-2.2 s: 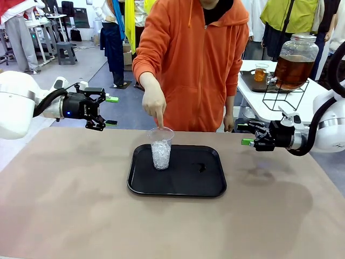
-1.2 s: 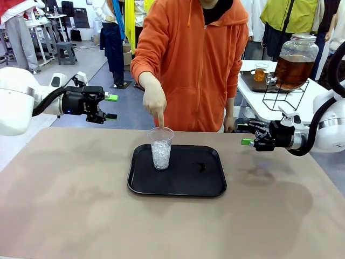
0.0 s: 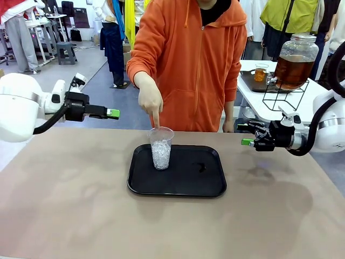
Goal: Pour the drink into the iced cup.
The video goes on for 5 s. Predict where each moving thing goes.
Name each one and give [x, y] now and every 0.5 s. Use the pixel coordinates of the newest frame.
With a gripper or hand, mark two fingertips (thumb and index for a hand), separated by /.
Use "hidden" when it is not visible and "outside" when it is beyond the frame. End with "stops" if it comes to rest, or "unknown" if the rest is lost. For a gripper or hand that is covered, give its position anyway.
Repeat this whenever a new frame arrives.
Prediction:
hand on the left: [160, 112]/[157, 128] [160, 112]/[158, 129] [160, 112]/[158, 129] [160, 113]/[159, 129] [160, 113]/[159, 129] [160, 113]/[158, 130] [160, 114]/[158, 131] [160, 115]/[158, 132] [155, 108]/[155, 122] [151, 98]/[148, 103] [145, 120]/[142, 127]
robot's left gripper: [119, 114]/[119, 117] [128, 132]/[127, 123] [136, 143]/[135, 132] [135, 144]/[135, 132] [136, 148]/[135, 135] [139, 152]/[140, 139] [144, 154]/[145, 141] [147, 153]/[148, 140] [151, 153]/[152, 140] [155, 155]/[157, 141] [160, 156]/[162, 142]

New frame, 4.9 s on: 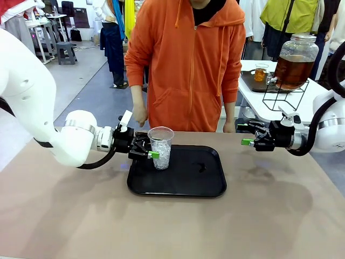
clear plastic cup with ice: [161, 148] [161, 148] [162, 147] [162, 145] [164, 132] [166, 110] stops
hand on the left: [146, 119]/[142, 126] [144, 125]/[140, 132] [142, 128]/[138, 134] [139, 128]/[135, 134] [138, 127]/[134, 133] [147, 127]/[143, 133] [155, 125]/[153, 130] [182, 121]/[178, 128] [189, 80]/[171, 70] [182, 98]/[161, 91] [180, 100]/[160, 96]
hand on the right: [225, 133]/[229, 137] [221, 134]/[225, 137] [218, 134]/[222, 137] [216, 133]/[219, 137] [215, 133]/[218, 137] [218, 131]/[223, 133] [224, 131]/[227, 133] stops
robot's left gripper: [159, 155]/[161, 142] [162, 157]/[164, 145] [163, 156]/[164, 145] [165, 154]/[166, 144] [167, 136]/[167, 127] [170, 114]/[169, 106] stops

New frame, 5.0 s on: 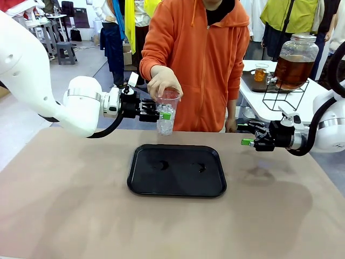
clear plastic cup with ice: [167, 112] [167, 111] [168, 111] [168, 111] [167, 112] [166, 113] [168, 115] [179, 111] [219, 101] [245, 93] [252, 92]
hand on the left: [180, 100]/[160, 96] [180, 100]/[162, 98] [181, 100]/[164, 99] [181, 99]/[164, 99] [180, 100]/[164, 99] [179, 100]/[163, 100] [181, 102]/[165, 103] [190, 96]/[181, 98] [228, 86]/[228, 90] [257, 80]/[261, 84] [270, 77]/[274, 78]
hand on the right: [226, 132]/[230, 134] [227, 131]/[231, 133] [227, 131]/[231, 133] [227, 131]/[231, 133] [226, 131]/[230, 133] [225, 131]/[229, 133] [221, 129]/[224, 128] [219, 122]/[223, 123] [227, 100]/[234, 100] [241, 88]/[247, 84] [251, 91]/[257, 85]
robot's left gripper: [170, 116]/[169, 108] [170, 116]/[169, 108] [168, 117]/[167, 107] [157, 121]/[157, 110] [128, 136]/[131, 123] [116, 147]/[118, 133] stops

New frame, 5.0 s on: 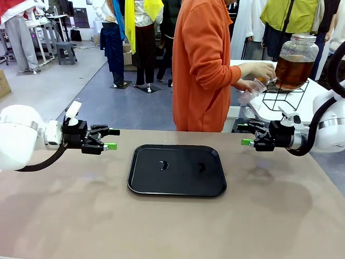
clear plastic cup with ice: [252, 92] [260, 92] stops
hand on the left: [270, 77]/[274, 78] [271, 74]/[274, 73] [271, 74]/[274, 74] [275, 74]/[278, 73] [277, 75]/[280, 74] [278, 76]/[280, 75] [278, 77]/[280, 75] [278, 77]/[280, 76] [277, 76]/[280, 76] [277, 76]/[279, 76] [274, 76]/[278, 77]
hand on the right: [251, 91]/[257, 85] [257, 90]/[264, 84] stops

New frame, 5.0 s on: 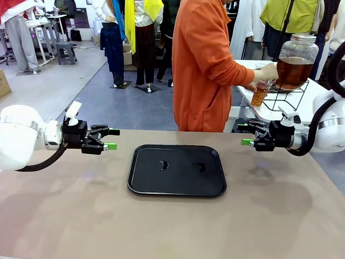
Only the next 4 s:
clear plastic cup with ice: [261, 93] [260, 93] [256, 93] [249, 97] [259, 67] [268, 74] stops
hand on the left: [274, 76]/[278, 77] [269, 74]/[274, 74] [274, 75]/[280, 69] [268, 81]/[276, 76] [226, 125]/[226, 129] [216, 131]/[214, 136] [213, 131]/[212, 136] [209, 131]/[207, 137] [211, 131]/[209, 137]
hand on the right: [256, 90]/[264, 85] [255, 90]/[264, 85] [252, 90]/[261, 87] [244, 94]/[254, 92] [258, 66]/[264, 62] [271, 72]/[275, 66] [267, 77]/[270, 69] outside outside

